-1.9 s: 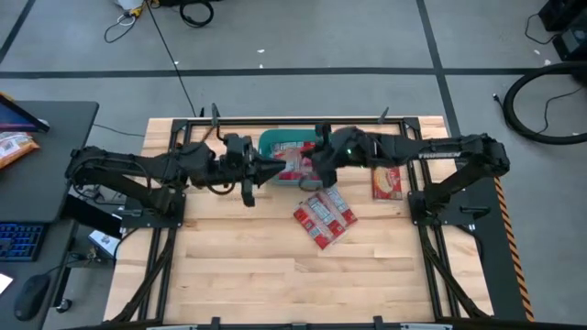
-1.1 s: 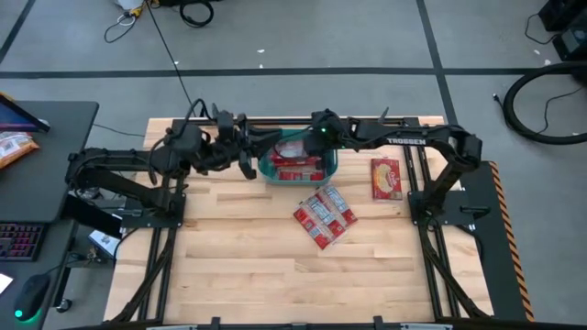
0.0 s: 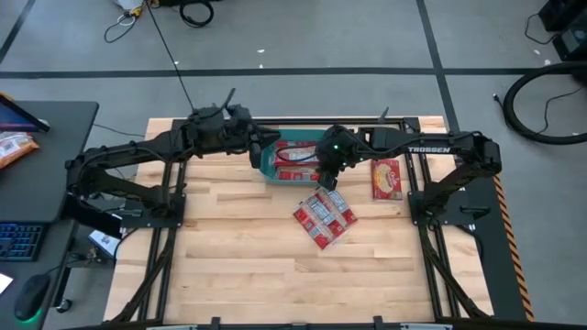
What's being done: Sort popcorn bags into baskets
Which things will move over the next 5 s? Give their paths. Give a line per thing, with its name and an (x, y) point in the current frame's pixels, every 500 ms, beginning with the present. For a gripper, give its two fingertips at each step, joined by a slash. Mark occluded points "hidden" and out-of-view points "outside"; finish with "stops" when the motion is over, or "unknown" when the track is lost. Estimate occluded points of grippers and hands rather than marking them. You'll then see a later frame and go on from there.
red popcorn bag: (319, 223) (319, 223) (319, 223) (319, 223) (319, 223) (319, 223) (319, 223) (318, 224) (316, 225) (312, 228) (309, 231)
robot's left gripper: (281, 132)/(282, 134) (278, 142)/(279, 144) (281, 154)/(283, 156) (291, 164)/(293, 167) (292, 184)/(292, 188) (290, 193)/(289, 198) (288, 206)/(288, 211) (294, 228)/(294, 233) (302, 221)/(303, 226) (301, 226)/(302, 230) (296, 227)/(296, 231)
robot's right gripper: (316, 171)/(318, 166) (317, 182)/(319, 177) (346, 185)/(347, 180) (355, 182)/(356, 177) (347, 209)/(348, 205) (335, 214)/(340, 210) (327, 224)/(335, 219) (328, 232)/(336, 225) (335, 236)/(343, 232) (328, 240)/(336, 238) (326, 240)/(334, 237)

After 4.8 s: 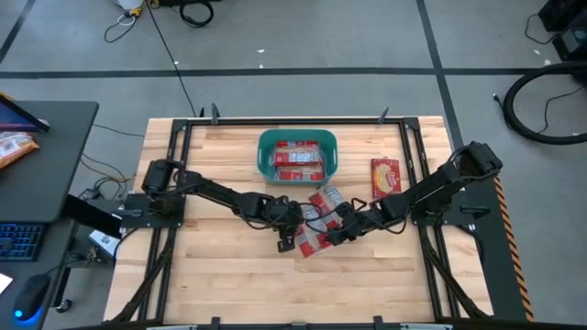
robot's left gripper: (297, 227)/(298, 230) (295, 228)/(296, 231) (295, 231)/(295, 234) (295, 231)/(295, 235) (294, 228)/(294, 231) (288, 217)/(290, 221) (289, 221)/(292, 228) (287, 211)/(290, 217) (286, 213)/(292, 218) (283, 212)/(291, 219) (284, 222)/(290, 229)

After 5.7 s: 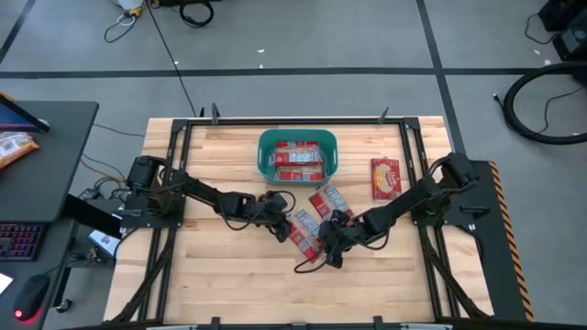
red popcorn bag: (307, 235) (305, 235) (305, 236) (308, 232) (316, 202) (312, 165) (298, 150) (293, 148) stops
robot's left gripper: (286, 216)/(292, 224) (288, 225)/(293, 231) (291, 227)/(293, 230) (294, 225)/(294, 226) (302, 200)/(303, 200) (300, 152)/(300, 152) (285, 141)/(286, 141) (276, 143)/(281, 144) (269, 131)/(276, 134) (303, 169)/(304, 176) (305, 179)/(306, 185)
robot's right gripper: (320, 249)/(322, 238) (317, 244)/(319, 233) (316, 244)/(318, 233) (318, 244)/(320, 234) (336, 217)/(340, 208) (345, 199)/(350, 191) (342, 201)/(347, 193) (343, 207)/(347, 198) (343, 209)/(347, 200) (337, 209)/(342, 201) (335, 221)/(340, 213)

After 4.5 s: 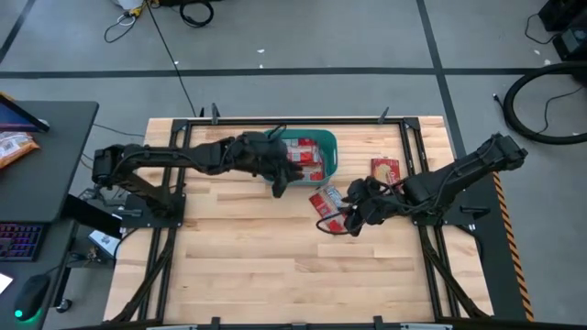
red popcorn bag: (333, 208) (333, 208) (331, 212) (325, 226) (320, 234) stops
robot's left gripper: (303, 169)/(304, 176) (305, 179)/(306, 185) (304, 184)/(305, 190) (303, 185)/(304, 191) (299, 201)/(299, 208) (303, 221)/(304, 227) (307, 223)/(310, 229) (317, 212)/(322, 216) (310, 218)/(313, 224) (286, 228)/(287, 235) (283, 216)/(285, 225)
robot's right gripper: (337, 209)/(342, 201) (335, 221)/(340, 213) (331, 224)/(336, 216) (313, 249)/(315, 242) (321, 252)/(322, 245) (341, 248)/(344, 241) (344, 251)/(347, 244) (344, 254)/(348, 247) (343, 249)/(347, 242) (343, 248)/(346, 241) (334, 246)/(337, 238)

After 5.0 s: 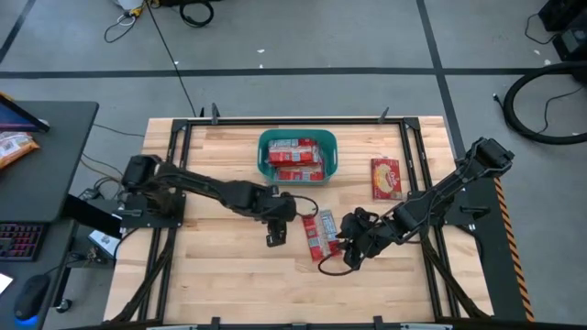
red popcorn bag: (322, 235) (321, 235) (321, 235) (320, 234) (322, 237) (323, 233) (323, 192) (311, 164) (299, 154) stops
robot's left gripper: (283, 216)/(285, 225) (290, 206)/(292, 215) (293, 198)/(295, 208) (292, 200)/(294, 209) (292, 202)/(294, 211) (294, 197)/(296, 206) (304, 165)/(306, 175) (303, 148)/(305, 159) stops
robot's right gripper: (334, 246)/(337, 238) (329, 249)/(329, 240) (326, 260)/(326, 251) (325, 261)/(325, 250) (327, 257)/(327, 256) (324, 239)/(324, 239) (324, 191)/(324, 191) (314, 154)/(314, 153) (290, 141)/(290, 140) (274, 138)/(275, 138) (304, 146)/(305, 145)

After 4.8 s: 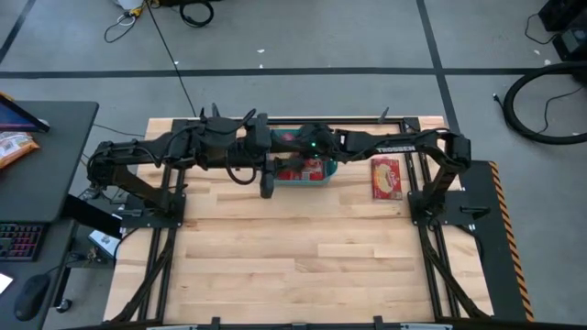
red popcorn bag: (386, 179) (386, 179) (386, 179) (386, 179) (386, 179) (380, 189) (374, 200) (359, 214) (358, 214) (355, 218) (343, 238)
robot's left gripper: (302, 148)/(304, 159) (301, 149)/(303, 160) (300, 150)/(302, 161) (298, 153)/(300, 164) (297, 154)/(299, 164) (293, 159)/(295, 170) (293, 159)/(295, 169) (295, 157)/(297, 168) (297, 156)/(300, 165) (304, 167)/(307, 174) (293, 202)/(295, 211)
robot's right gripper: (293, 144)/(293, 144) (316, 145)/(316, 145) (319, 148)/(323, 146) (328, 141)/(333, 138) (359, 146)/(365, 143) (374, 174)/(380, 172) (373, 197)/(378, 195) (343, 223)/(347, 221) (350, 221)/(353, 219) (357, 215)/(360, 212) (333, 250)/(334, 247)

